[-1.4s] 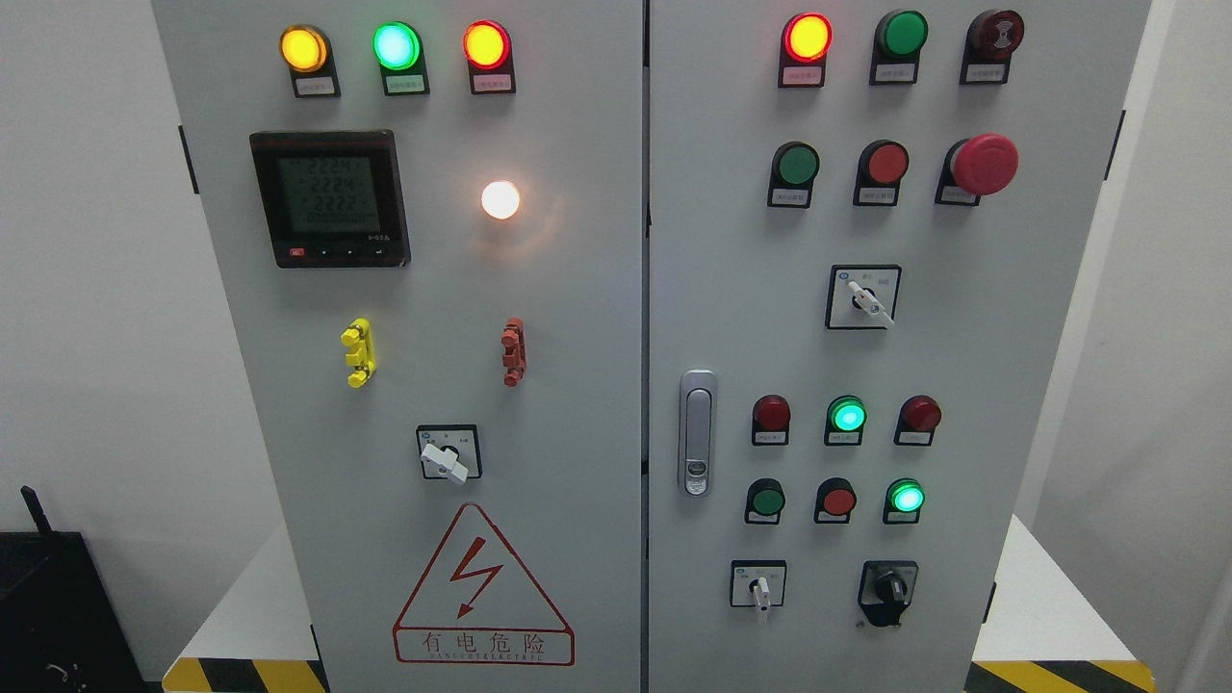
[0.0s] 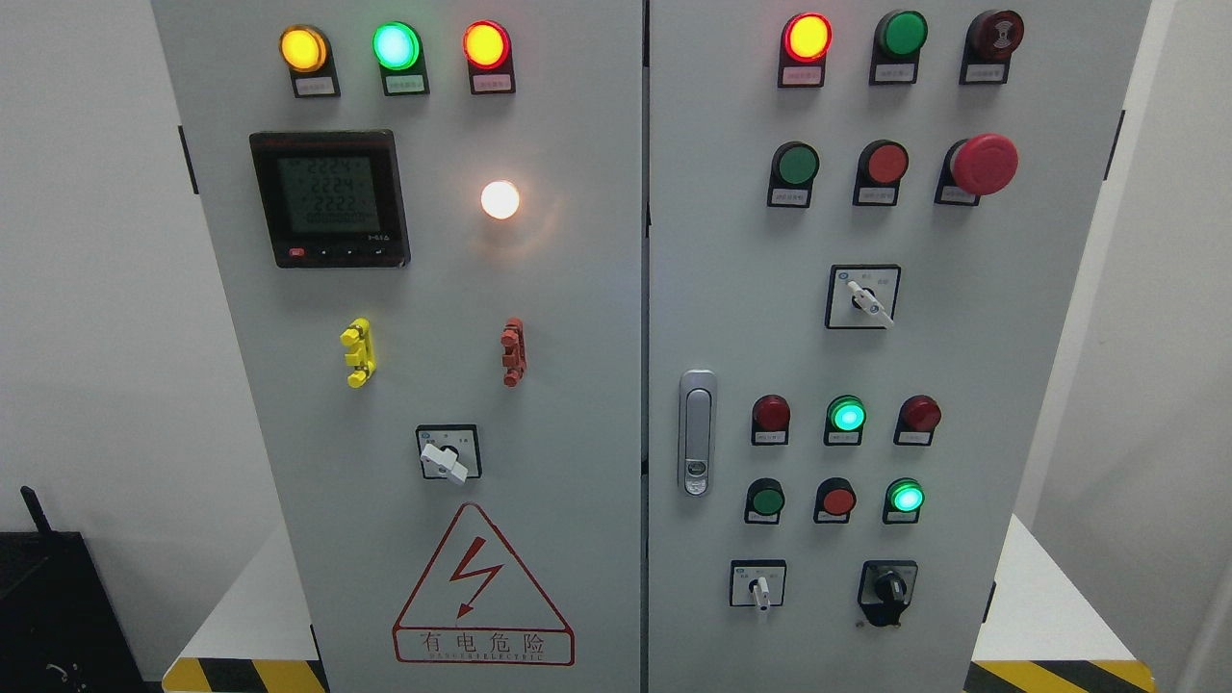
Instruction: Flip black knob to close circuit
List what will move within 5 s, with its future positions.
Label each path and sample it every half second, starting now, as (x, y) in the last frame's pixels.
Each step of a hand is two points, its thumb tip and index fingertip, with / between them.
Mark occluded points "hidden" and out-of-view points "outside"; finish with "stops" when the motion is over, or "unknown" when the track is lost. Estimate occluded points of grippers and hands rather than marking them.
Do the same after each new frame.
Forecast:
right robot hand: outside outside outside outside outside (926, 686)/(1013, 675) (901, 678)/(986, 669) (882, 652)/(967, 647) (862, 626)/(949, 624) (859, 619)/(944, 615) (859, 616)/(940, 613)

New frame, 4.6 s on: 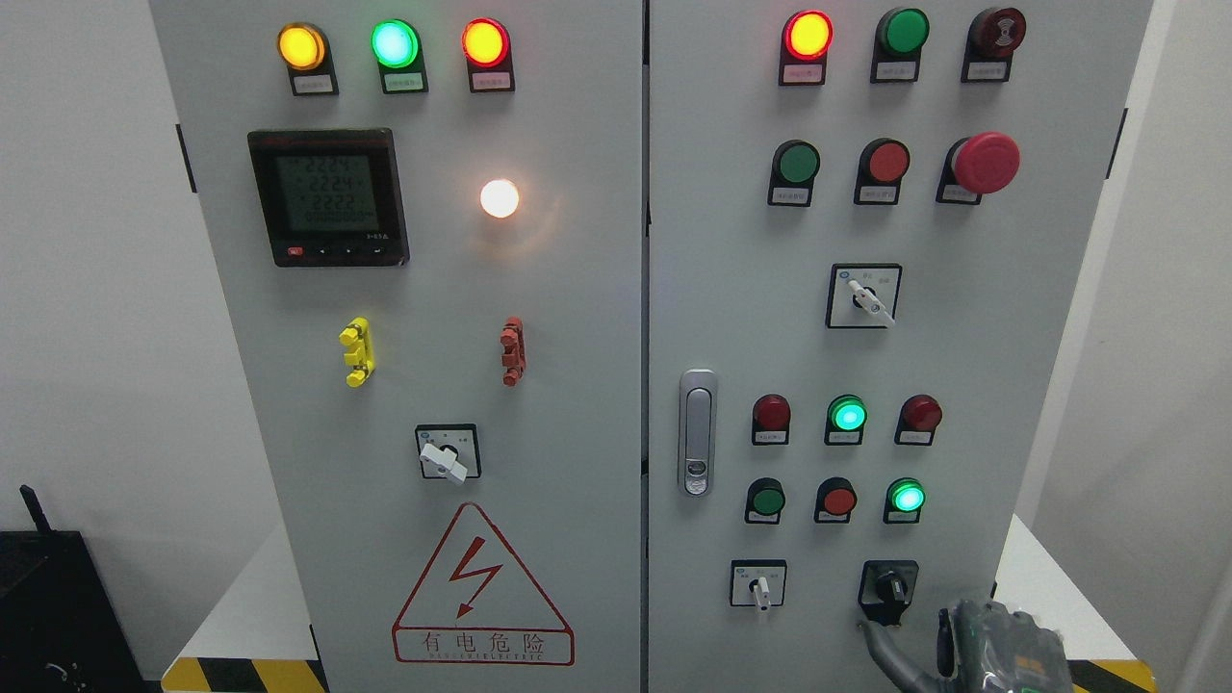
right robot hand: (859, 618)/(943, 614) (859, 616)/(939, 612) (859, 614)/(936, 612) (870, 614)/(948, 615) (876, 612)/(957, 612) (884, 611)/(964, 610) (893, 612)/(973, 610) (895, 616)/(974, 616) (872, 628)/(947, 626) (860, 624)/(936, 631) (866, 691)/(920, 683)

